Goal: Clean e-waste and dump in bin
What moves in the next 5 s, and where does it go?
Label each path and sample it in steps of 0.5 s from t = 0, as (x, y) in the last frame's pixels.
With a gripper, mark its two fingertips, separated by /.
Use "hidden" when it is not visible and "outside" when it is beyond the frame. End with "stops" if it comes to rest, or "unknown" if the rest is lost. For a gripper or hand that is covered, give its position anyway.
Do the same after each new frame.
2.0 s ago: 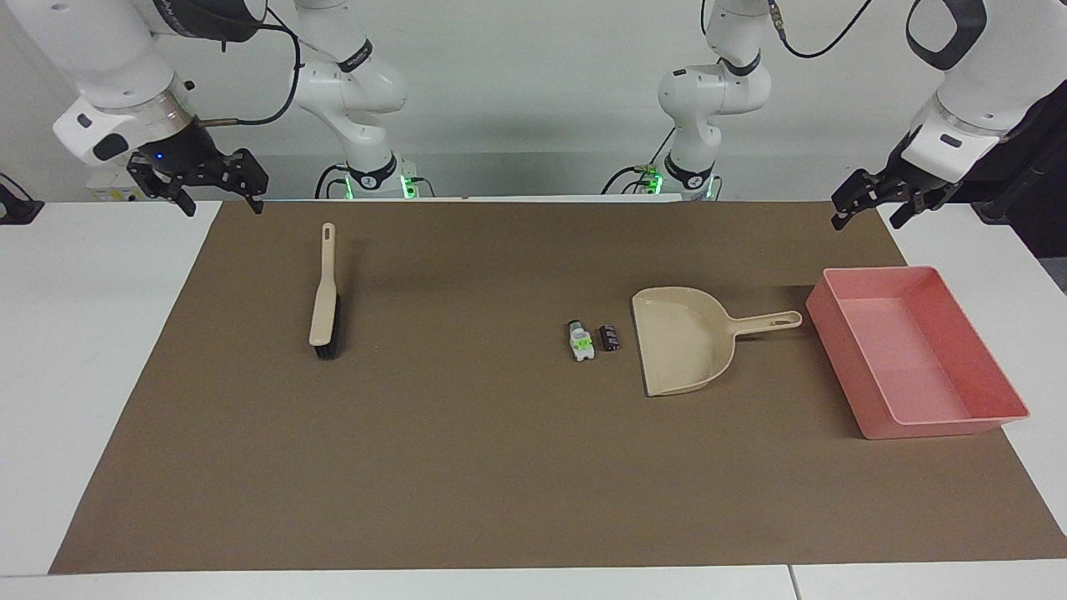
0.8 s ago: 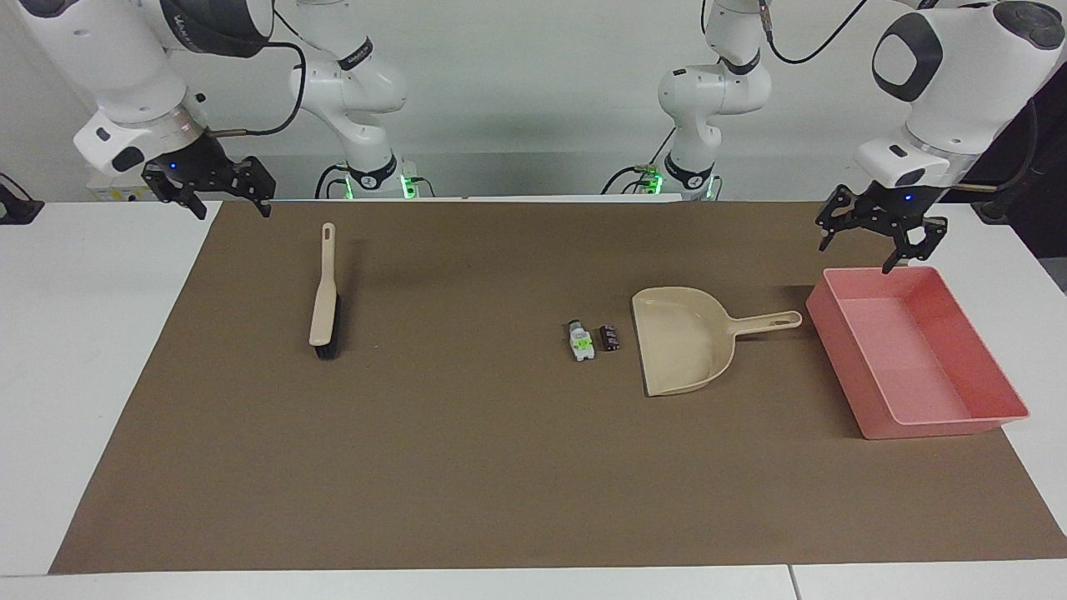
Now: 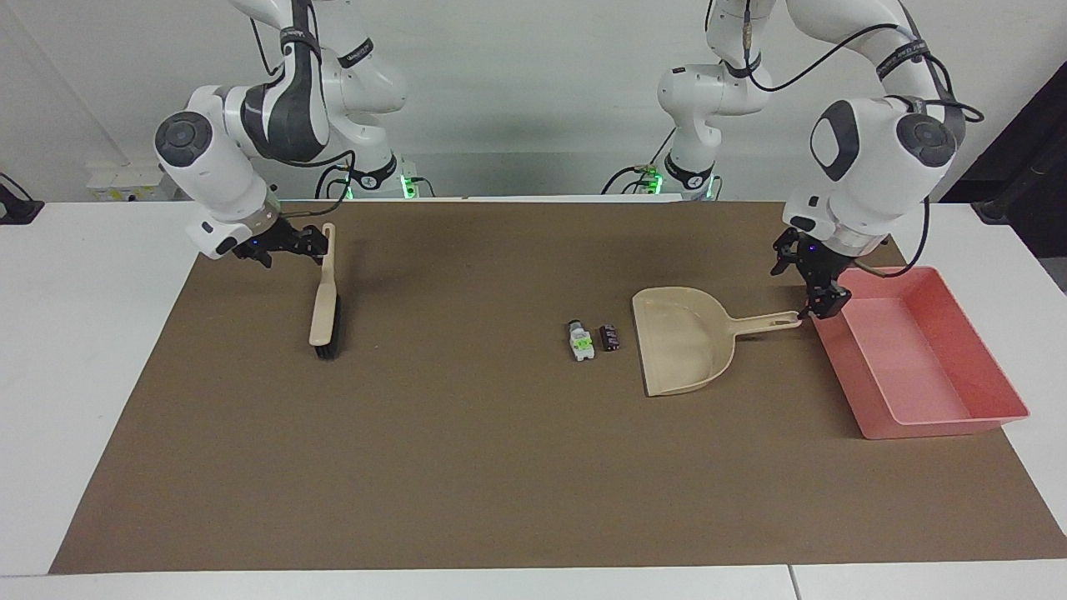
beige hand brush: (325, 300) (325, 300) (325, 300) (325, 300) (325, 300) (325, 300) (328, 297) (354, 298) (411, 299) (475, 308) (520, 316)
robot's left gripper: (781, 275)/(808, 315) (754, 295)/(775, 333) (749, 305)/(770, 340) (744, 308)/(765, 341) (740, 312)/(760, 345) (739, 322)/(750, 341) (741, 322)/(749, 335) (764, 319)/(770, 333) (746, 318)/(751, 332) (743, 313)/(747, 327) (739, 311)/(744, 325)
robot's right gripper: (270, 264)/(318, 262) (291, 268)/(336, 266) (307, 270)/(350, 268) (311, 274)/(351, 272) (310, 272)/(346, 270) (312, 271)/(340, 270) (326, 271)/(337, 270) (339, 265)/(352, 263) (400, 266)/(412, 263) (470, 276)/(482, 274) (508, 282)/(520, 281)

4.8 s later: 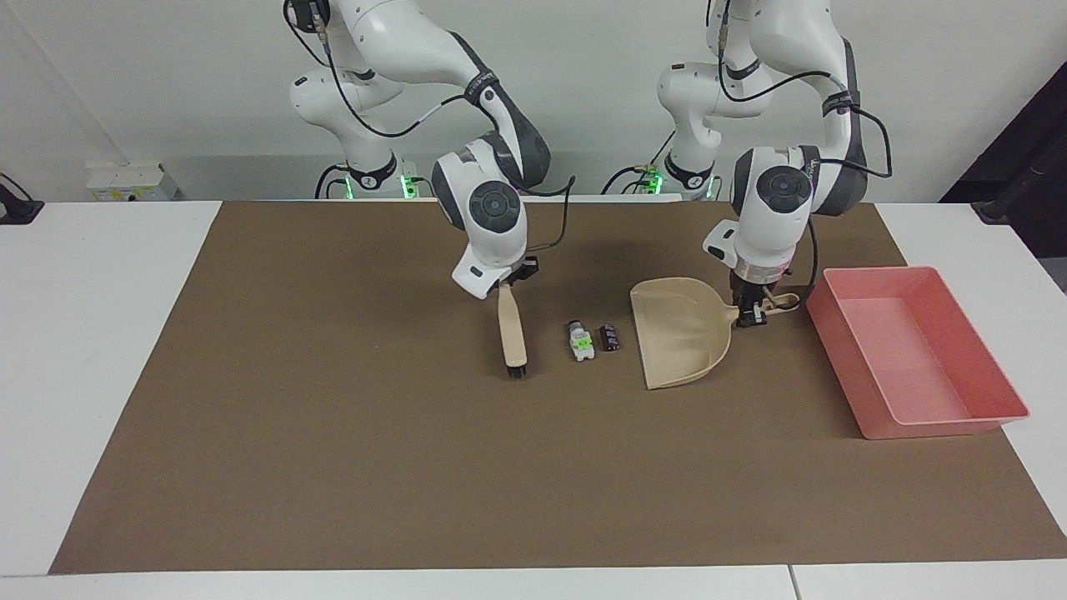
beige hand brush: (510, 320) (531, 312) (541, 315) (557, 309) (579, 308) (598, 308) (612, 305) (628, 301) (622, 300) (560, 301) (433, 304)
white and green electrical switch: (580, 342) (580, 342) (580, 342) (582, 342) (599, 344) (616, 345) (629, 343) (643, 338) (646, 337) (646, 335) (659, 336)
small black electronic component: (609, 338) (609, 338) (609, 338) (609, 338) (617, 336) (628, 333) (645, 327) (664, 321) (661, 322) (659, 320) (672, 320)
robot's right gripper: (497, 285)/(509, 284) (520, 278)/(531, 277) (530, 281)/(541, 280) (547, 277)/(559, 276) (565, 274)/(577, 273) (591, 280)/(603, 280) (607, 274)/(619, 274) (625, 265)/(637, 265) (627, 262)/(639, 262) (559, 261)/(571, 261) (419, 263)/(432, 263)

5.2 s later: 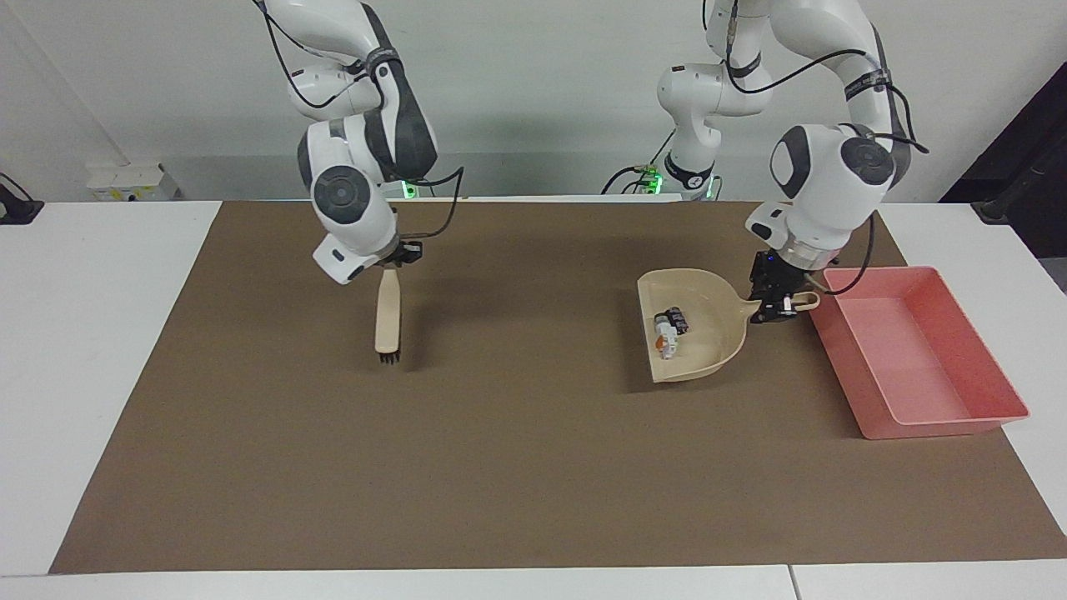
beige hand brush: (388, 305) (318, 312) stops
beige dustpan: (700, 322) (792, 293) (905, 271) (970, 277) (982, 288) (972, 281) (902, 286) (766, 319) (736, 347) (730, 356) (722, 355)
white and green electrical switch: (665, 337) (758, 307) (877, 288) (936, 294) (883, 334) (874, 365) (874, 377) stops
small black electronic component: (677, 320) (769, 291) (889, 268) (969, 264) hidden hidden hidden hidden hidden hidden hidden
robot's left gripper: (753, 307)/(758, 322) (845, 281)/(852, 296) (961, 247)/(974, 260) (1031, 236)/(1045, 249) (1057, 251)/outside (1055, 250)/(1065, 265) (993, 255)/(1000, 271) (829, 305)/(833, 320) (793, 329)/(798, 345) (784, 340)/(789, 355) (775, 343)/(780, 358)
robot's right gripper: (387, 264)/(400, 264) (308, 279)/(320, 278) (314, 279)/(326, 278) (306, 281)/(328, 280) (280, 285)/(327, 285) (240, 255)/(295, 256) (211, 239)/(267, 242) (192, 238)/(250, 242) (175, 234)/(233, 239) stops

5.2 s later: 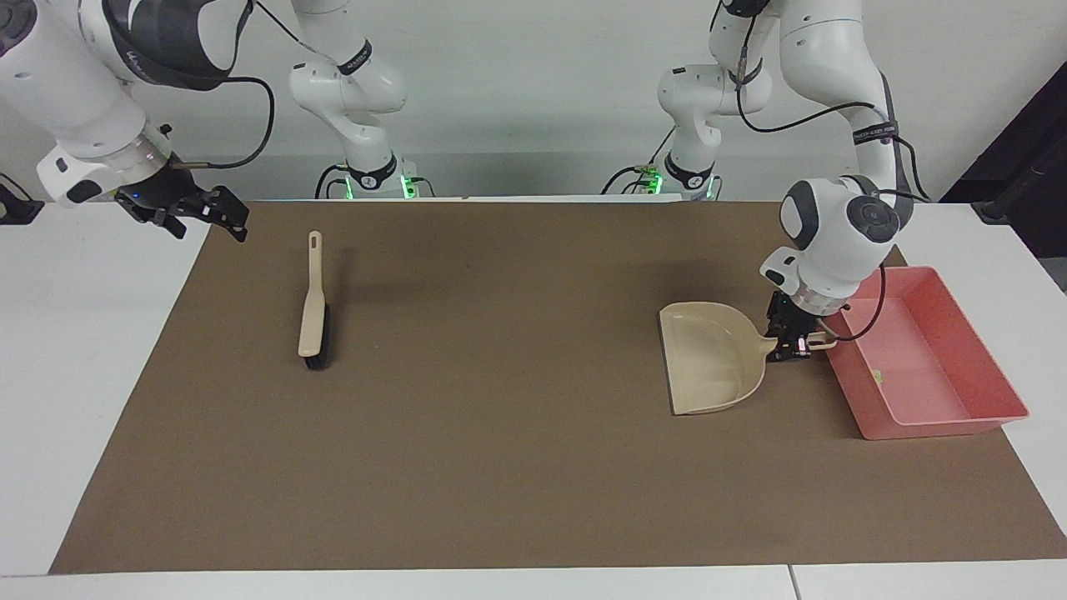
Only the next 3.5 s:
robot's left gripper: (772, 343)/(778, 359) (774, 322)/(794, 356) (768, 282)/(811, 310) (800, 281)/(851, 290) (846, 225)/(902, 229) (834, 209)/(887, 210) stops

